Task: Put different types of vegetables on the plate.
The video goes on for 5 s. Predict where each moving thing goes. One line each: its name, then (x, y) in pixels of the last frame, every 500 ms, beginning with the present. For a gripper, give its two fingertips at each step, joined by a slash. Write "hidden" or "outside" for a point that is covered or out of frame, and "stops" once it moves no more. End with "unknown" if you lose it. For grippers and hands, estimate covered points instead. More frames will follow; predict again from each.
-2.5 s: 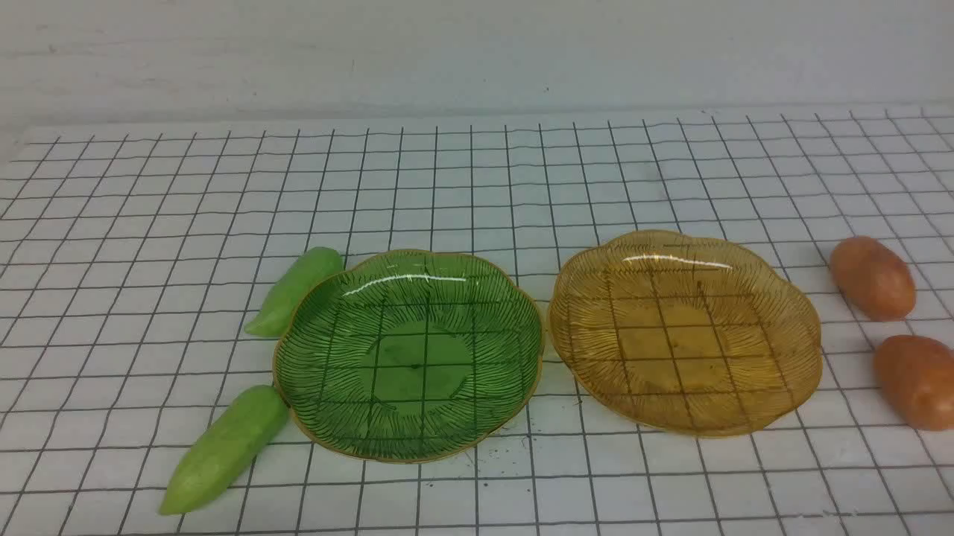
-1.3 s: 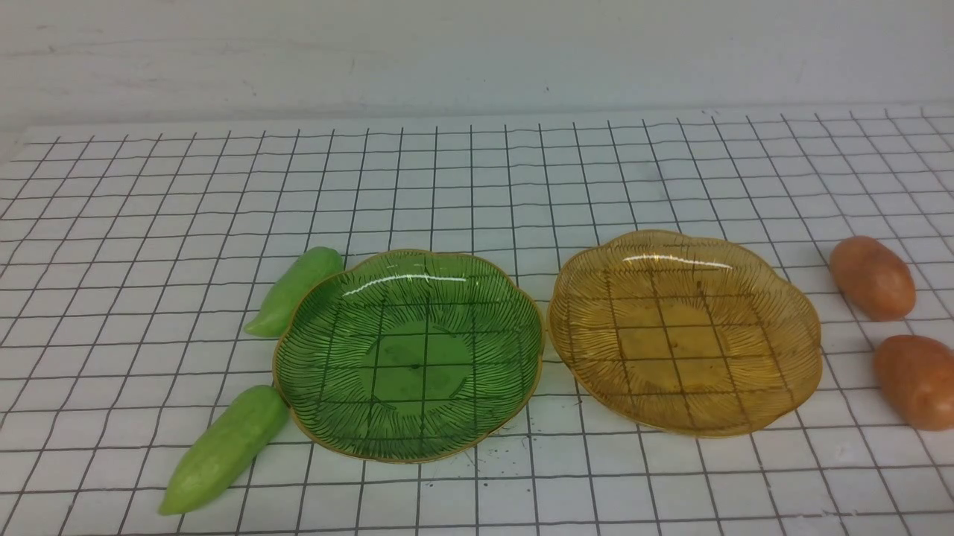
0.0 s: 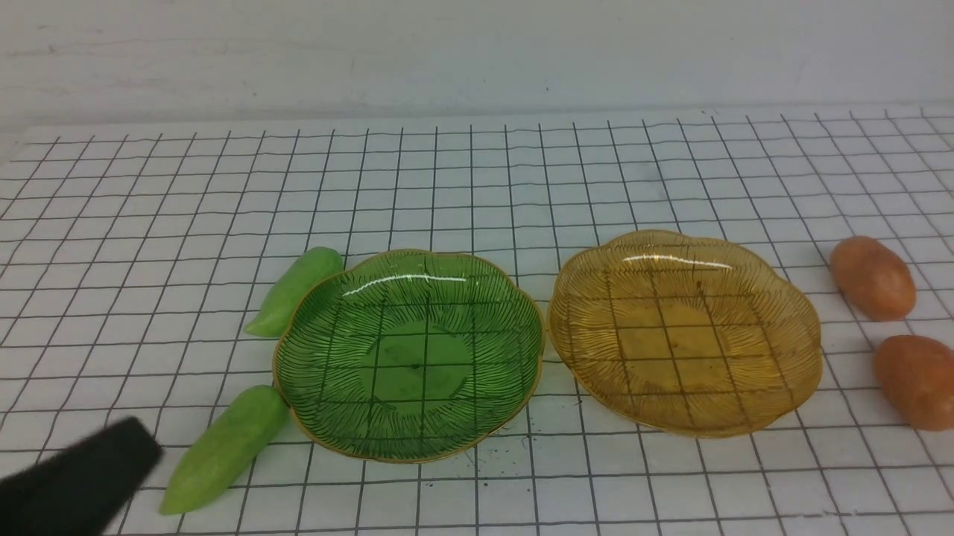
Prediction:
brown potato: (918, 381) (918, 381) (918, 381) (920, 378) (875, 238) (707, 299) (644, 358) (642, 361) (630, 362) stops
brown potato: (873, 278) (873, 278) (873, 278) (873, 278) (873, 278) (873, 278) (873, 278) (876, 278) (900, 263) (796, 304) (743, 332)
robot's left gripper: (138, 435)/(138, 435) (237, 513)/(237, 513) (238, 495)/(240, 495) (238, 494)/(240, 494) (237, 497)/(240, 497) (236, 497)/(241, 497) (233, 497)/(244, 497) (233, 498)/(243, 498) (230, 498)/(241, 499) (211, 505)/(222, 506) (96, 445)/(161, 448)
robot's right gripper: outside outside (929, 352)/outside (897, 403)/outside (849, 280)/(922, 286) (682, 332)/(742, 326) (769, 240)/(852, 232) (851, 258)/(930, 257) (866, 252)/(930, 253) (750, 270)/(805, 276) (674, 318)/(746, 307)

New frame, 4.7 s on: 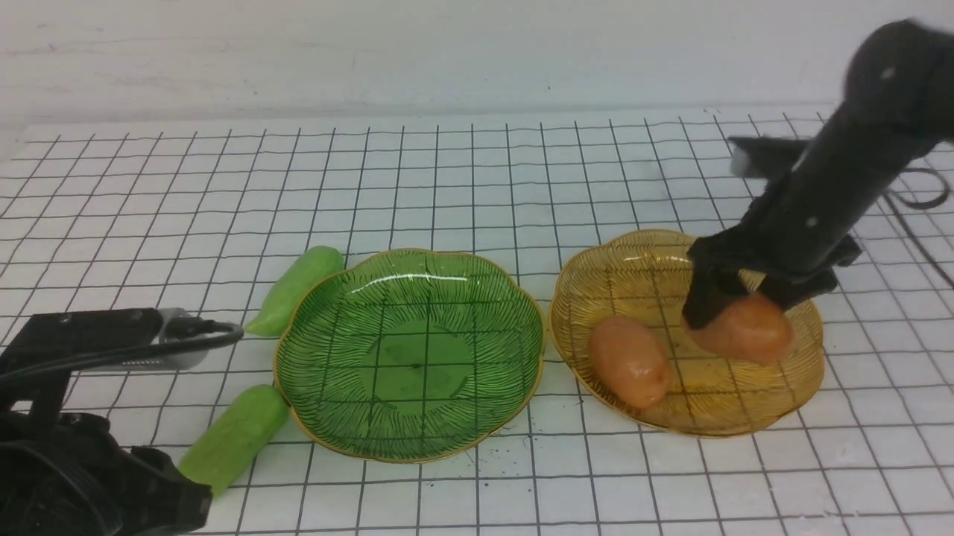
brown potato: (741, 326) (744, 337) (753, 344) stops
green pea pod: (225, 448) (225, 448) (213, 446) (244, 434) (338, 406) (433, 378) (453, 374) stops
green pea pod: (297, 292) (297, 292) (297, 292) (297, 292) (297, 292) (297, 292) (293, 286) (286, 269) (330, 251) (422, 333) (408, 333)
robot's left gripper: (182, 508)/(203, 509) (113, 457)/(188, 460) (177, 474)/(237, 482) (133, 412)/(183, 410) (372, 341)/(428, 345) (269, 210)/(336, 219) (300, 252)/(356, 251) (292, 244)/(329, 247) (377, 251)/(418, 255) (388, 287)/(444, 296) (401, 279)/(422, 282)
robot's right gripper: (694, 320)/(747, 316) (685, 287)/(763, 277) (741, 250)/(820, 242) (747, 252)/(824, 243) (748, 252)/(825, 243) (748, 252)/(824, 243) (748, 261)/(825, 252) (747, 261)/(824, 252) (755, 272)/(824, 265) outside outside

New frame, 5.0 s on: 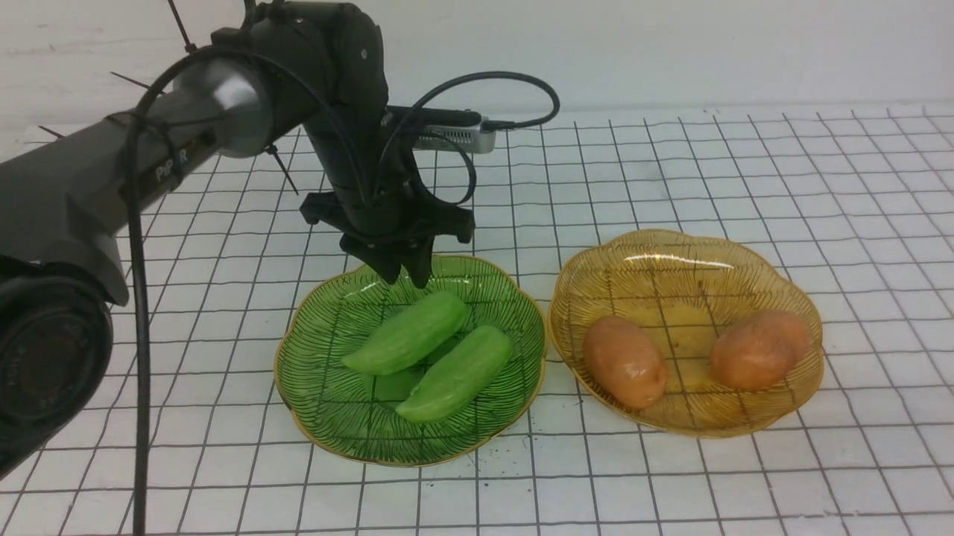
robot's left gripper: (401, 279)/(422, 282) (409, 265)/(409, 265) (383, 187)/(383, 187) (226, 268)/(226, 268) outside outside (30, 488)/(30, 488) outside outside outside outside

